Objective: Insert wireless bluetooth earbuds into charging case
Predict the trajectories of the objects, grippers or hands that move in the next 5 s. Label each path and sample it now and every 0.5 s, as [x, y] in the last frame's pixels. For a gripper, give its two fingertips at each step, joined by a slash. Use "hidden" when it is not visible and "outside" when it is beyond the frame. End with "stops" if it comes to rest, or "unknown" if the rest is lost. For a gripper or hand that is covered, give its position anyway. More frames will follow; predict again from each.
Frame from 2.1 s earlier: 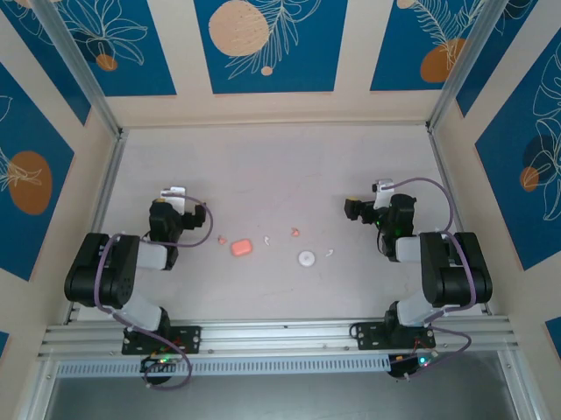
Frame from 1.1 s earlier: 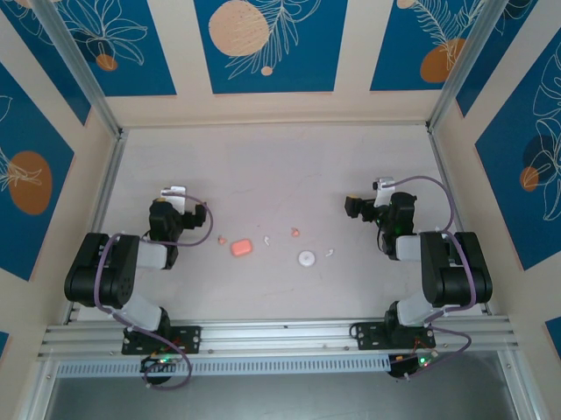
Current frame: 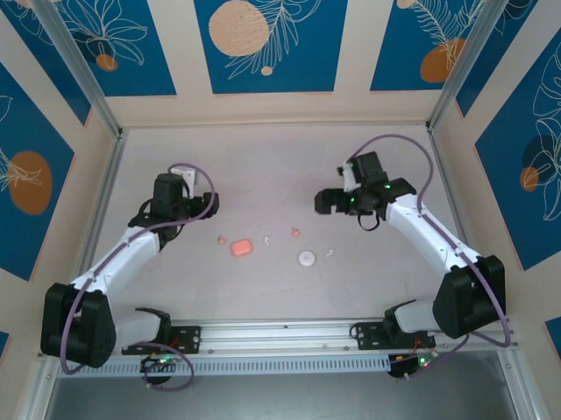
white round charging case: [306, 258] [306, 258] [306, 258] [306, 258] [306, 258] [303, 248] [297, 232] [289, 224] [280, 215] [278, 216] [275, 216]
robot's left gripper: [189, 196]/[213, 197] [196, 222]/[219, 219] [198, 225]/[221, 221] [199, 228]/[222, 224] [201, 230]/[223, 226] [218, 225]/[235, 225] [249, 224]/[261, 233] [270, 224]/[278, 238] [274, 215]/[282, 228] [275, 211]/[282, 222] [275, 212]/[281, 221]
robot's right gripper: [327, 200]/[356, 202] [310, 242]/[333, 244] [300, 254]/[323, 257] [300, 256]/[321, 259] [303, 256]/[319, 258] [303, 246]/[317, 249] [297, 217]/[308, 221] [293, 201]/[302, 205] [283, 207]/[291, 211] [280, 209]/[288, 213] [278, 208]/[285, 212]

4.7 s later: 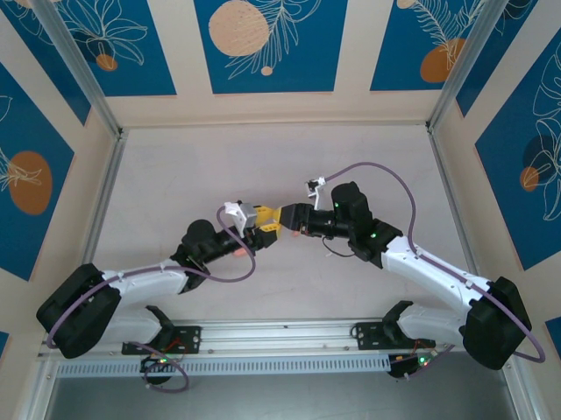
white round charging case: [276, 216] [274, 216] [276, 217] [280, 223] [285, 226] [288, 228] [288, 233] [281, 239] [274, 243] stops
robot's left gripper: [274, 211]/[281, 222] [276, 214]/[281, 221] [274, 217]/[277, 221] [276, 222]/[278, 227] [283, 224]/[284, 229] [285, 228]/[285, 233] [279, 225]/[281, 240] [271, 235]/[273, 252] [272, 239]/[273, 252] [272, 243]/[273, 248] [273, 240]/[273, 245]
robot's right gripper: [279, 208]/[287, 212] [277, 208]/[284, 212] [282, 209]/[297, 211] [305, 220]/[314, 205] [293, 232]/[295, 215] [290, 227]/[290, 221] [294, 228]/[294, 222] [288, 236]/[288, 231] [280, 240]/[279, 235] [279, 242]/[278, 234] [280, 236]/[280, 224]

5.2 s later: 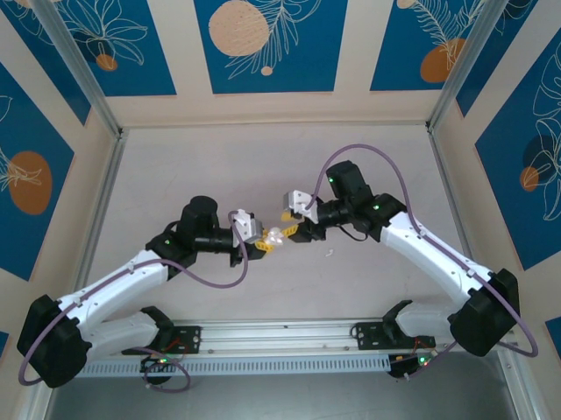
white round charging case: [274, 237] [268, 236] [247, 229] [231, 221] [231, 225] [231, 226] [231, 226] [234, 230] [241, 230] [252, 225] [259, 220]
white earbud: hidden hidden [266, 240] [266, 240] [266, 240] [266, 240] [267, 240] [270, 241] [275, 237] [281, 226] [282, 212]
robot's left gripper: [273, 240]/[273, 245] [268, 239]/[269, 244] [245, 229]/[248, 233] [232, 224]/[235, 227] [231, 227]/[234, 231] [231, 228]/[234, 231] [231, 228]/[234, 231] [232, 231]/[235, 234] [240, 236]/[243, 239] [253, 229]/[256, 232] [261, 224]/[263, 227]
robot's right gripper: [285, 226]/[287, 214] [293, 216]/[297, 204] [287, 203]/[295, 201] [277, 219]/[287, 218] [266, 230]/[277, 228] [266, 236]/[277, 234] [268, 236]/[276, 235] [271, 235]/[276, 235] [281, 229]/[286, 229] [286, 216]/[291, 217] [288, 199]/[293, 200]

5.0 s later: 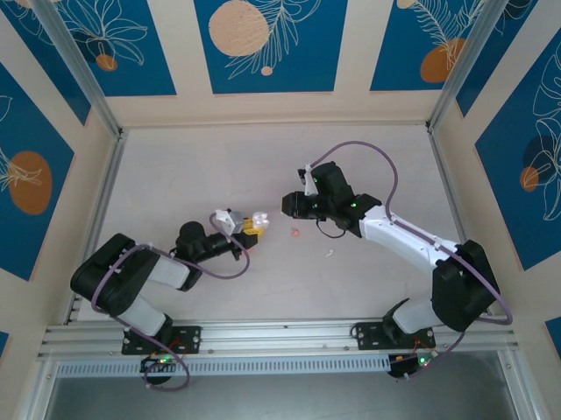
white round charging case: [259, 220] [261, 216] [261, 215] [260, 212] [259, 211] [258, 209] stops
white earbud: [282, 212] [270, 208] [265, 212] [264, 213] [262, 213] [261, 213] hidden [261, 210] stops
robot's left gripper: [261, 224]/[263, 227] [263, 220]/[265, 223] [263, 219]/[265, 223] [262, 216]/[264, 220] [261, 214]/[264, 218] [260, 213]/[262, 216] stops
robot's right gripper: [288, 199]/[293, 200] [276, 195]/[281, 196] [269, 198]/[273, 198] [268, 200]/[273, 200] [267, 200]/[272, 200] [266, 202]/[271, 201] [262, 203]/[273, 202] [273, 192]/[287, 189] [274, 191]/[280, 189] [268, 200]/[272, 199] [265, 199]/[268, 198]

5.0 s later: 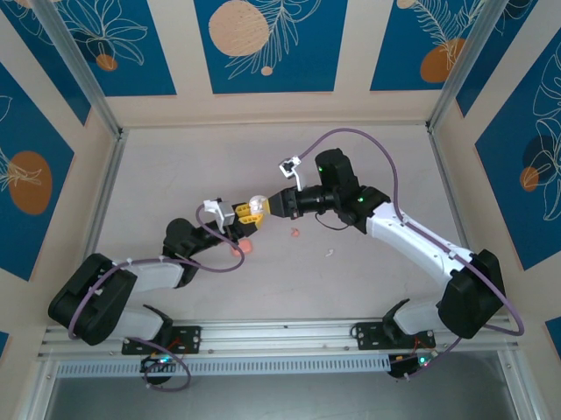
white round charging case: [258, 205] [257, 205] [257, 205] [257, 206] [257, 208] [256, 216] [255, 222] stops
white earbud: [260, 208] [259, 208] [259, 208] [259, 209] [260, 212] [259, 220] [259, 226] stops
robot's left gripper: [260, 208]/[263, 213] [260, 208]/[262, 212] [260, 208]/[262, 213] [260, 209]/[262, 213] [259, 212]/[261, 216] [257, 219]/[259, 224] [256, 225]/[258, 230] [255, 225]/[257, 229] [254, 225]/[257, 229] [255, 227]/[257, 232] [257, 229]/[259, 233]
robot's right gripper: [265, 199]/[268, 198] [265, 199]/[267, 198] [263, 197]/[265, 197] [259, 199]/[262, 199] [271, 198]/[276, 196] [316, 213]/[324, 214] [332, 247]/[343, 250] [328, 251]/[340, 253] [326, 245]/[337, 246] [331, 242]/[343, 242] [327, 245]/[339, 244]

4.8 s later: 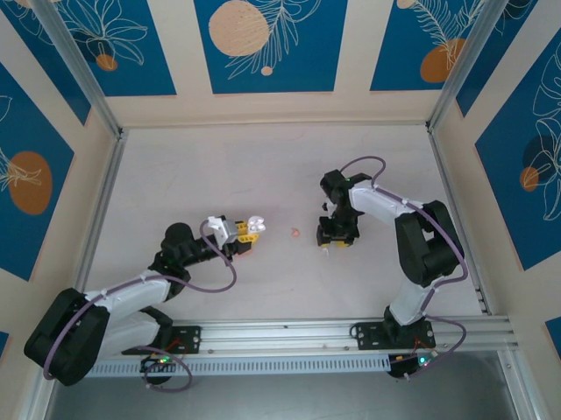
white round charging case: [256, 225] [256, 226] [255, 227] [256, 228] [262, 230] [269, 231] [276, 225] [281, 214] [281, 211] stops
white earbud: [259, 228] [259, 229] [259, 231] [259, 232] [265, 233] [272, 235] [279, 228] [284, 218] [284, 215] [284, 213] hidden
white earbud: [326, 251] [326, 251] [328, 251] [326, 251] hidden hidden hidden hidden [286, 209] stops
robot's left gripper: [256, 228]/[258, 233] [256, 229]/[258, 233] [256, 230]/[257, 235] [256, 231]/[258, 235] [259, 232]/[261, 237] [267, 236]/[269, 240] [277, 227]/[279, 231] [282, 217]/[283, 221] [282, 215]/[284, 219] stops
robot's right gripper: [330, 243]/[343, 243] [326, 247]/[337, 246] [329, 247]/[336, 246] [327, 247]/[333, 246] [322, 239]/[327, 238] [318, 224]/[323, 224] [309, 203]/[314, 202] [299, 199]/[303, 198] [292, 200]/[296, 199] [289, 201]/[294, 200] [287, 202]/[293, 200]

